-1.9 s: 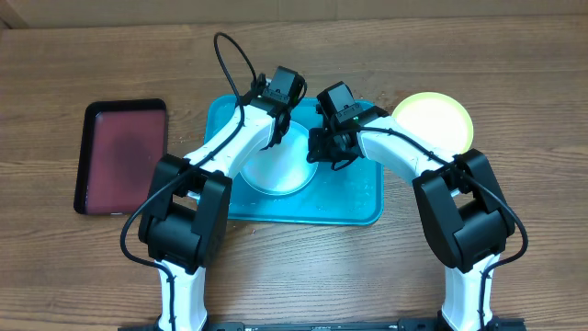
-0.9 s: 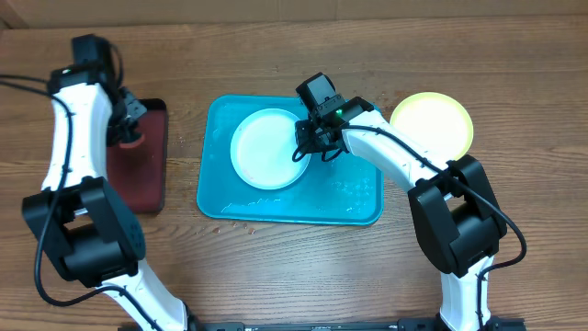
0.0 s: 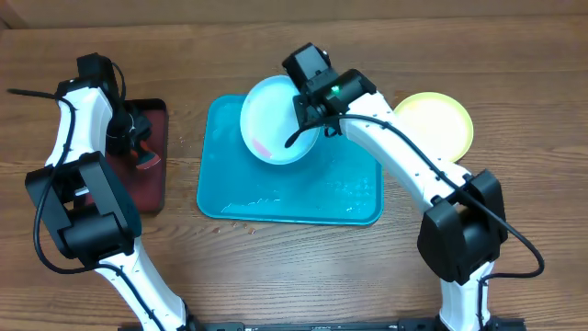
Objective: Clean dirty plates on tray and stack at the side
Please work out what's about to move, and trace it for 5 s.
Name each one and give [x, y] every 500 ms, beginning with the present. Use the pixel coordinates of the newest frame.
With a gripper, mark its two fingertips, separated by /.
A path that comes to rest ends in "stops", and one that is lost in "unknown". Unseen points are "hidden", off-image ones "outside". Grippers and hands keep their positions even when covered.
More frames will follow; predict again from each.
light blue plate: [280, 120] [283, 103] [279, 96] [271, 100] hidden hidden [442, 113] [436, 122] [431, 130] stops
robot's left gripper: [128, 150]/[142, 139] [123, 161]/[156, 134] stops
robot's right gripper: [321, 109]/[321, 109] [305, 86]/[305, 86] [306, 73]/[306, 73] [295, 81]/[295, 81] [301, 108]/[301, 108] [441, 102]/[441, 102] [480, 134]/[481, 134] [458, 128]/[486, 146] [434, 150]/[480, 165] [430, 183]/[479, 198] [430, 172]/[479, 186]

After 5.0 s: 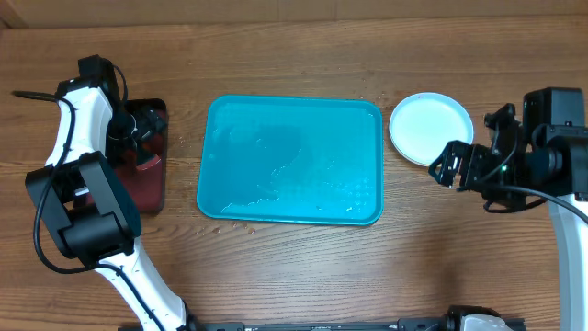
robot's left gripper: [125, 160]/[157, 134] [125, 160]/[157, 134] [125, 160]/[157, 134] [125, 160]/[157, 134] [125, 160]/[157, 134] [125, 160]/[157, 134] [125, 160]/[157, 134] [125, 160]/[157, 134] [125, 160]/[157, 134] [125, 161]/[157, 134] [117, 143]/[153, 116]
robot's right gripper: [430, 172]/[479, 186] [437, 184]/[488, 188] [424, 198]/[471, 195] [406, 201]/[449, 188] [404, 196]/[448, 180] [402, 196]/[449, 179] [409, 193]/[457, 180] [413, 191]/[462, 180] stops

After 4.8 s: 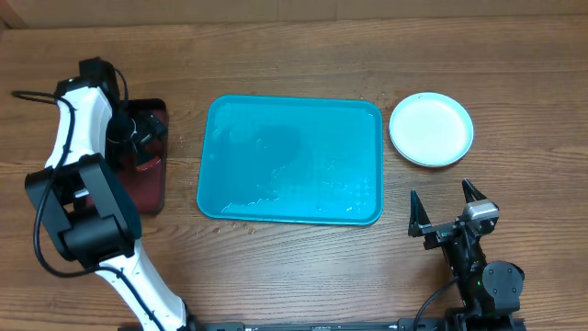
robot's left gripper: [123, 164]/[157, 138] [114, 112]/[161, 90] [126, 134]/[178, 119] [148, 155]/[199, 153] [160, 167]/[210, 171] [162, 180]/[212, 185] [162, 194]/[210, 195] [166, 193]/[215, 196] [162, 194]/[212, 196] stops

